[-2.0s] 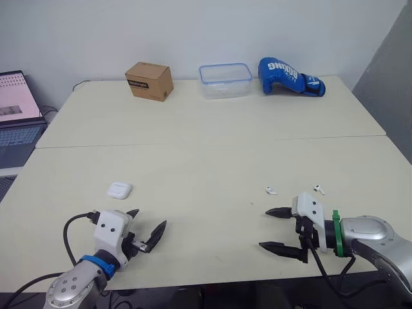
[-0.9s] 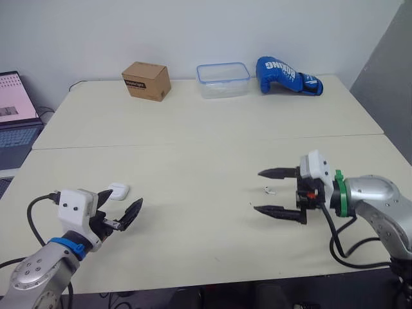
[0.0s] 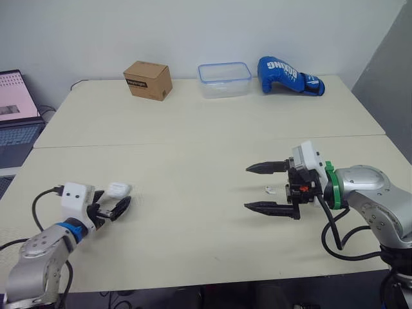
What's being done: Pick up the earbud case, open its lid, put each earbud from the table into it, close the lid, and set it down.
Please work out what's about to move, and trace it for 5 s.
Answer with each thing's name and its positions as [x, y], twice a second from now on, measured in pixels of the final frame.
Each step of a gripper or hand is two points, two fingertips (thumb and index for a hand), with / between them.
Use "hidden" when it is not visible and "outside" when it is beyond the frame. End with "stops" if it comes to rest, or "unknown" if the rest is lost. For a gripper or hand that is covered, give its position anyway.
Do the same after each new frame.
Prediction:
white earbud case: [119, 191] [121, 191] [123, 191] [125, 191] [142, 176] [158, 161] [194, 152] [234, 144] [233, 144] [231, 144] [230, 144]
left gripper: [104, 191]/[131, 196] [112, 189]/[138, 194] [116, 186]/[140, 193] [120, 183]/[142, 192] [138, 167]/[158, 179] [157, 151]/[173, 167] [196, 139]/[204, 162] [240, 129]/[238, 160] [240, 129]/[242, 159] [238, 128]/[242, 157] [238, 128]/[242, 161]
right gripper: [246, 169]/[244, 205] [247, 174]/[245, 209] [248, 174]/[246, 209] [249, 174]/[246, 209] [251, 164]/[247, 197] [254, 153]/[248, 185] [242, 153]/[237, 169] [227, 154]/[223, 153] stops
human hand: outside outside outside [39, 149]/[42, 135] [34, 151]/[39, 136] [29, 153]/[36, 136] [30, 144]/[30, 132] [32, 132]/[23, 127] outside outside outside

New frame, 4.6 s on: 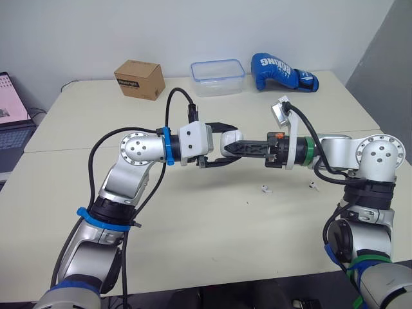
white earbud case: [231, 144] [229, 144] [229, 145] [233, 159] [229, 178] [223, 178] [222, 178] [222, 178] [221, 176] [218, 171] [216, 165]
left gripper: [238, 128]/[241, 157] [238, 127]/[242, 162] [232, 131]/[236, 168] [207, 150]/[210, 179] [214, 160]/[216, 182] [218, 170]/[219, 187] [219, 170]/[221, 187] [220, 170]/[223, 184] [218, 169]/[222, 182] [215, 165]/[219, 177] [212, 162]/[216, 172]
right gripper: [227, 151]/[224, 147] [226, 153]/[222, 150] [225, 155]/[221, 153] [232, 163]/[229, 168] [232, 172]/[230, 186] [227, 171]/[226, 186] [226, 171]/[224, 186] [227, 171]/[224, 187] [227, 168]/[224, 185] [227, 161]/[223, 178] [227, 153]/[221, 172]

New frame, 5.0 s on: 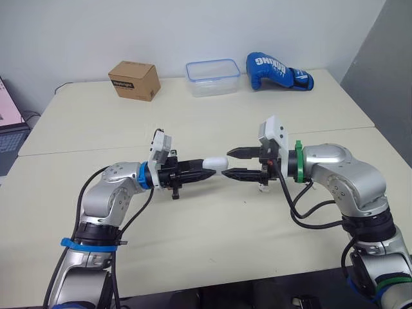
white earbud case: [216, 165] [216, 165] [217, 165] [217, 166] [214, 160] [209, 153] [211, 154] [212, 155] [212, 156] [214, 158] [215, 158]
white earbud: [264, 189] [264, 189] [264, 189] [264, 189] [264, 189] [264, 189] [264, 189] [264, 189] [266, 190] [288, 195] [294, 200]
left gripper: [212, 162]/[216, 172] [213, 161]/[217, 171] [213, 161]/[217, 172] [214, 165]/[218, 175] [211, 160]/[215, 170] [206, 152]/[210, 162] [208, 153]/[213, 164] [209, 153]/[213, 164] [209, 154]/[214, 165] [211, 156]/[216, 167] [212, 157]/[216, 168]
right gripper: [227, 153]/[221, 172] [224, 153]/[219, 171] [221, 151]/[216, 169] [220, 145]/[214, 163] [233, 147]/[229, 165] [262, 166]/[262, 183] [260, 183]/[260, 199] [259, 184]/[259, 198] [262, 187]/[262, 193] [284, 191]/[287, 200] [290, 193]/[296, 207]

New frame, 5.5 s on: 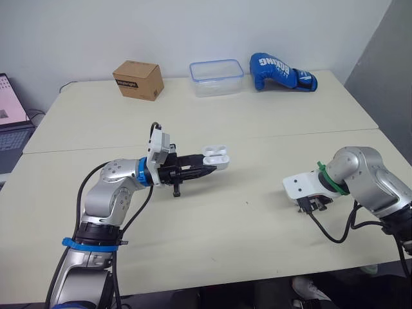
white earbud case: [216, 158] [218, 159] [218, 159] [218, 159] [218, 159] [218, 158] [218, 157] [218, 155] [218, 151] [220, 146] [220, 141]
white earbud: hidden hidden hidden hidden hidden hidden hidden [225, 143] [221, 141] [214, 137] [212, 136]
left gripper: [212, 156]/[218, 167] [215, 157]/[220, 168] [215, 157]/[220, 168] [215, 158]/[220, 168] [215, 158]/[220, 168] [215, 157]/[220, 167] [215, 156]/[220, 166] [214, 154]/[220, 164] [215, 150]/[221, 160] [217, 145]/[222, 154] [216, 140]/[221, 150]
right gripper: [295, 196]/[299, 211] [297, 200]/[300, 211] [296, 201]/[301, 211] [297, 203]/[302, 210] [297, 205]/[300, 209] [283, 192]/[284, 195] [260, 169]/[258, 173] [237, 146]/[233, 151] [223, 135]/[218, 139] [216, 131]/[210, 135] [214, 131]/[208, 135]

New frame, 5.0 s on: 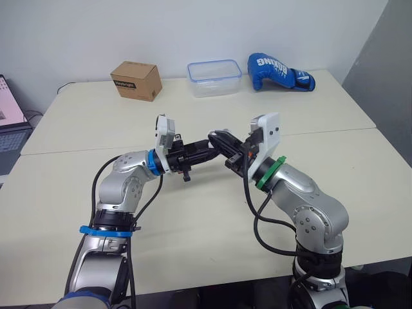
white earbud case: [220, 141] [222, 137] [221, 134] [218, 138] [216, 150] [214, 162] [214, 163] [215, 164] [216, 165] stops
white earbud: [212, 136] [215, 134] [215, 134] [213, 139] [210, 151] [208, 164] [208, 165] [209, 165] [210, 166] stops
white earbud: hidden [313, 185] hidden hidden hidden [313, 185] [313, 185] [313, 185] [316, 190] [303, 196] [288, 200]
left gripper: [216, 140]/[221, 150] [219, 136]/[224, 146] [217, 133]/[223, 143] [215, 137]/[220, 147] [212, 149]/[218, 159] [209, 160]/[215, 171] [210, 161]/[216, 172] [211, 162]/[216, 174] [212, 163]/[217, 174] stops
right gripper: [214, 131]/[208, 135] [217, 127]/[212, 131] [224, 131]/[212, 137] [242, 141]/[227, 150] [275, 159]/[264, 170] [308, 177]/[301, 189] [310, 178]/[303, 189] [311, 183]/[305, 189] [313, 188]/[310, 194] [300, 193]/[300, 200] [286, 197]/[288, 206]

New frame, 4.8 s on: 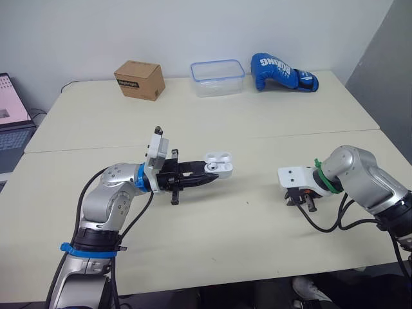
white earbud: [288, 200] hidden hidden hidden hidden hidden hidden hidden hidden [256, 174] [247, 138]
right gripper: [285, 198]/[287, 205] [287, 197]/[290, 207] [288, 196]/[293, 209] [288, 199]/[292, 210] [287, 203]/[289, 210] [285, 205]/[287, 212] [283, 208]/[285, 214] [283, 212]/[285, 216] [282, 205]/[283, 210] [255, 169]/[251, 176] [247, 134]/[241, 140]

